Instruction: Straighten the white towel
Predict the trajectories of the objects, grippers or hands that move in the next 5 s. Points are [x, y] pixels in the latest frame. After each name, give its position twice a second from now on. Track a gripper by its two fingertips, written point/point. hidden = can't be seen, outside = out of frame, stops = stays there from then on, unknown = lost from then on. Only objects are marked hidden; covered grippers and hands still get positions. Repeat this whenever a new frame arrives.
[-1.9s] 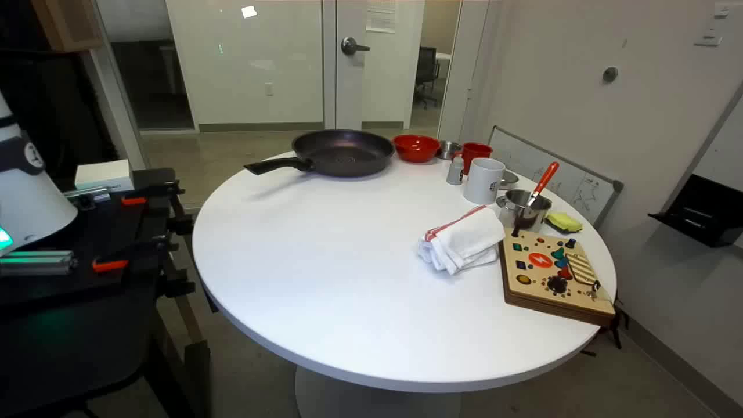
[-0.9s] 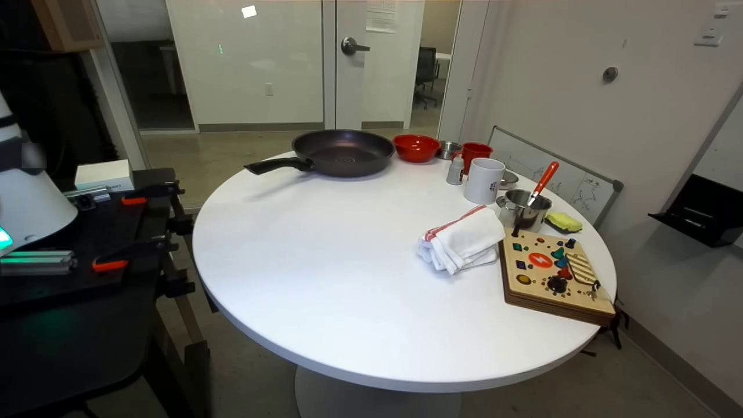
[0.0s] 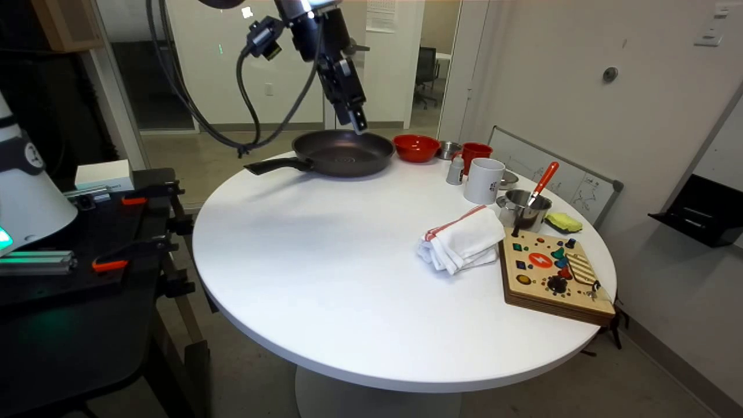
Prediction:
white towel with red stripes: [462, 240] [462, 240] [462, 240] [462, 240] [462, 240] [462, 240] [462, 240] [463, 240] [472, 234] [500, 204] [529, 184]
gripper: [364, 132]/[348, 124] [428, 164]/[410, 155] [433, 169]/[415, 160] [435, 193]/[417, 180] [470, 232]/[447, 214] [472, 224]/[445, 200] [467, 244]/[442, 215] [459, 255]/[443, 234] [463, 240]/[458, 235] [495, 197]/[488, 196] [536, 176]/[527, 179]

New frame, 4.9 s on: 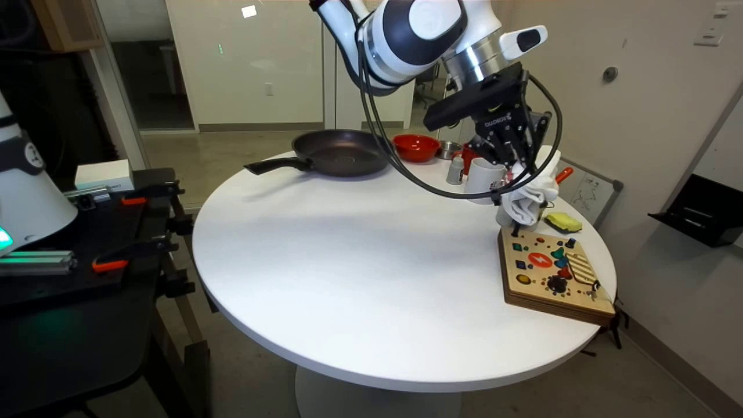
white towel with red stripes: [531, 186] [515, 175] [463, 157] [409, 156] [373, 162] [353, 170] [344, 183] [339, 198] [336, 212] [346, 209] [356, 206]
gripper: [529, 178]/[521, 180] [518, 165]/[509, 167] [472, 141]/[463, 141] [408, 153]/[401, 151] [376, 157]/[370, 155] [354, 167]/[348, 164] [345, 181]/[339, 178] [342, 196]/[334, 192] [349, 202]/[333, 194] [348, 199]/[345, 198] [365, 193]/[361, 191]

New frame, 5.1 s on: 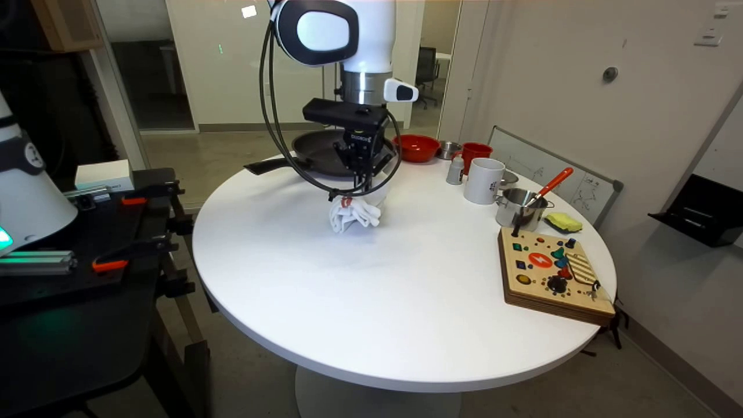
white towel with red stripes: [358, 206] [360, 208] [363, 210] [364, 210] [375, 208] [398, 207] [420, 205] [438, 205] [446, 206] [448, 205] [442, 202]
gripper: [366, 192]/[361, 191] [368, 192]/[364, 191] [379, 192]/[356, 187] [372, 191]/[368, 190] [372, 190]/[370, 190] [397, 181]/[395, 181] [425, 163]/[422, 164] [452, 125]/[449, 126] [431, 131]/[430, 132] [447, 136]/[444, 138] [433, 109]/[430, 110]

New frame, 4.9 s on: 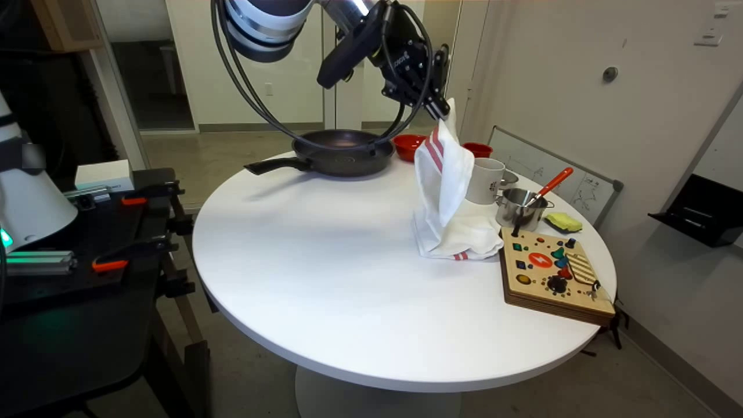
white towel with red stripes: [449, 202] [420, 203] [398, 208] [371, 214] [335, 215] [323, 214] [327, 214] [326, 220] [324, 222] stops
gripper: [446, 116]/[443, 117] [377, 121]/[374, 122] [341, 138]/[340, 139] [288, 191]/[285, 192] [235, 198]/[233, 199] [243, 200]/[220, 198] [257, 210]/[223, 196] [253, 228]/[228, 207] [249, 238]/[231, 216] stops

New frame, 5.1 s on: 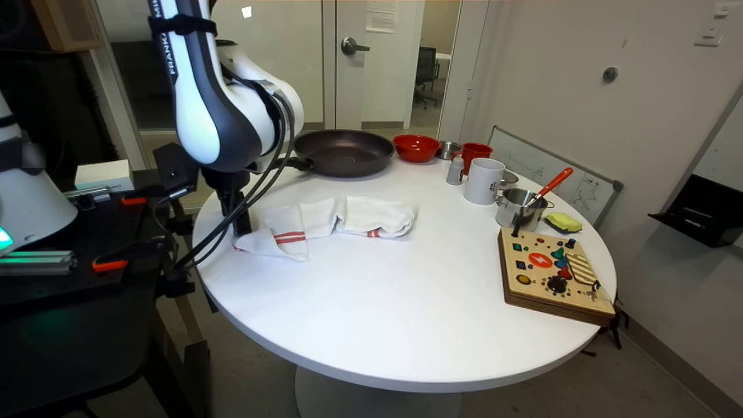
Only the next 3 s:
gripper: [240, 241]/[228, 216] [252, 223]/[244, 197] [342, 159]/[324, 143] [377, 153]/[360, 145] [373, 169]/[359, 157] [355, 180]/[338, 162] [361, 178]/[342, 162]

